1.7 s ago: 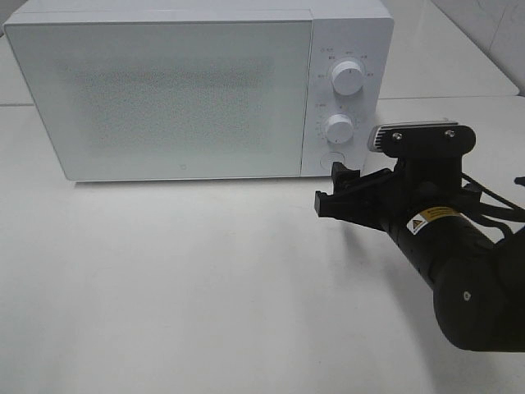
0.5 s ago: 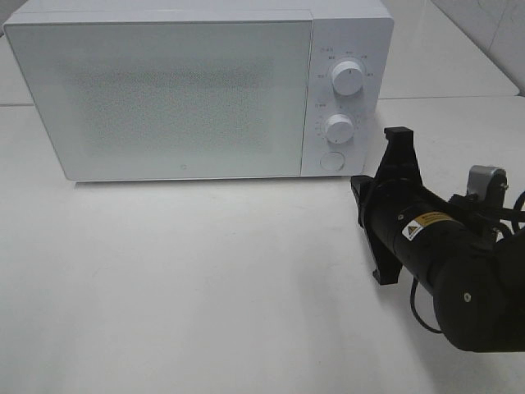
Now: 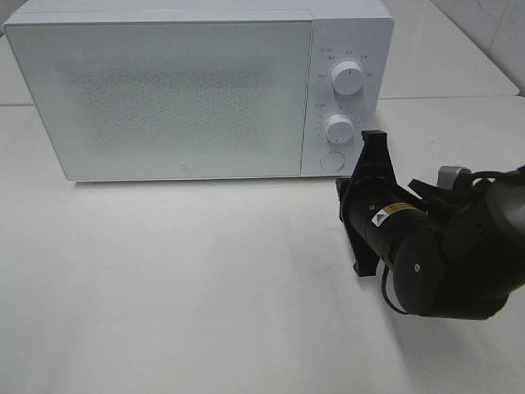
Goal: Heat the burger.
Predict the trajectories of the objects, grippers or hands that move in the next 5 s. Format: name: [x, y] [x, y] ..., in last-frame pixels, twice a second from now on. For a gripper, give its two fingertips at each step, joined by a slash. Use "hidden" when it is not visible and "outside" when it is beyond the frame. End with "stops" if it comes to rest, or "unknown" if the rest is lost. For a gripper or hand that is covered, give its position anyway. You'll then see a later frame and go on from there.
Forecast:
white microwave door: [168, 99] [168, 99] [168, 99] [168, 99] [168, 99] [168, 101] [152, 126] [123, 163] [110, 171] [96, 180] [88, 185]
right gripper: [339, 180]/[339, 185] [336, 167]/[336, 172] [334, 161]/[334, 166] [332, 159]/[332, 164] [327, 158]/[327, 163] [327, 157]/[327, 162] [327, 156]/[327, 161] [327, 158]/[327, 163] [329, 162]/[328, 167] [330, 166]/[330, 171] [328, 174]/[326, 180]

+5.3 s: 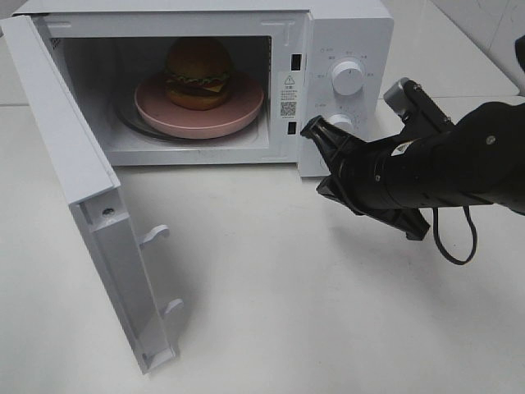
right gripper: [322, 184]/[317, 190] [315, 183]/[311, 190] [312, 175]/[308, 182] [323, 179]/[319, 187] [342, 179]/[336, 193] [326, 155]/[320, 178] [284, 141]/[279, 163] [251, 136]/[247, 159] [228, 133]/[225, 157] [217, 130]/[215, 153] [208, 127]/[206, 148]

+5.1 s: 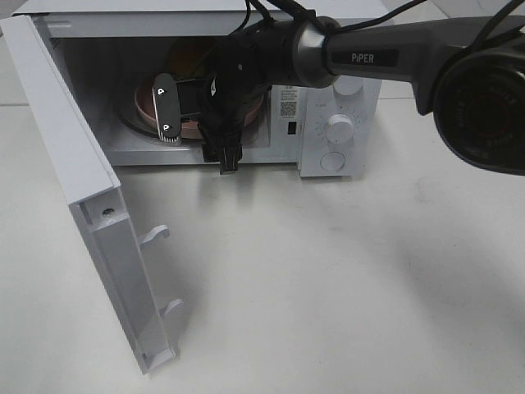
pink plate: [199, 104] [199, 107] [198, 112] [199, 118] [201, 125] [203, 133] [238, 147] [279, 171] [332, 206] [389, 221] [451, 214]
burger: [199, 74] [197, 76] [195, 81] [193, 86] [193, 93] [193, 100] [226, 106] [269, 126] [317, 153] [375, 165] [442, 162]
right gripper: [207, 126]/[205, 148] [205, 132]/[204, 142] [206, 136]/[205, 146] [210, 143]/[209, 153] [219, 155]/[218, 165] [227, 167]/[227, 176] [272, 183]/[275, 193] [313, 218]/[318, 229] [371, 261]/[381, 279] [428, 280]/[439, 300] [477, 269]/[482, 287]

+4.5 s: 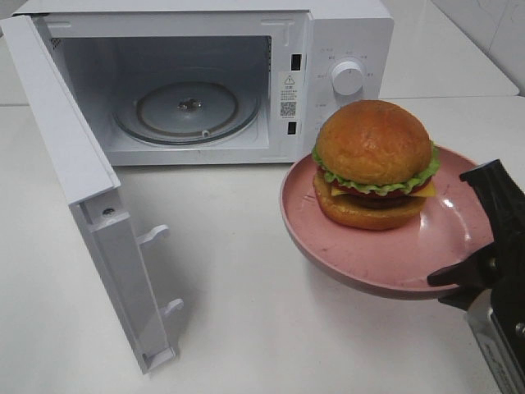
pink plate: [389, 221] [451, 214] [513, 207] hidden hidden hidden hidden hidden hidden hidden hidden
burger: [375, 165] [442, 162] [509, 158] hidden hidden hidden hidden hidden hidden hidden hidden
right gripper: [428, 280]/[439, 300] [477, 269]/[482, 287] [523, 259]/[523, 275] outside outside [523, 248]/[523, 263] [523, 259]/[523, 273] [523, 270]/[523, 284] [523, 285]/[523, 298] [523, 295]/[523, 309] [523, 296]/[522, 313]

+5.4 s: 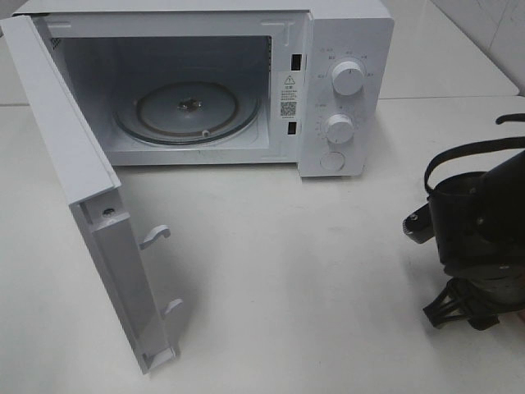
right gripper: [522, 298]/[520, 317] [517, 299]/[512, 325] outside outside outside outside outside outside outside outside outside

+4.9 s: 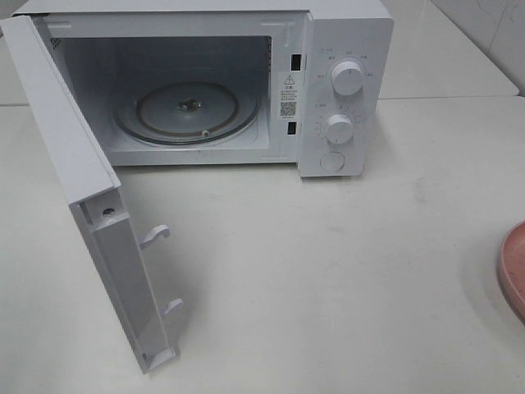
white microwave door: [88, 185] [88, 185] [88, 185] [88, 185] [88, 185] [115, 168] [147, 142] [165, 117] [167, 103] stops
left gripper: outside outside outside outside [0, 131]/[1, 135] [48, 132]/[53, 136] [112, 125]/[119, 129] [163, 107]/[171, 110] [199, 89]/[206, 91] [207, 98]/[215, 101] [216, 108]/[224, 111]

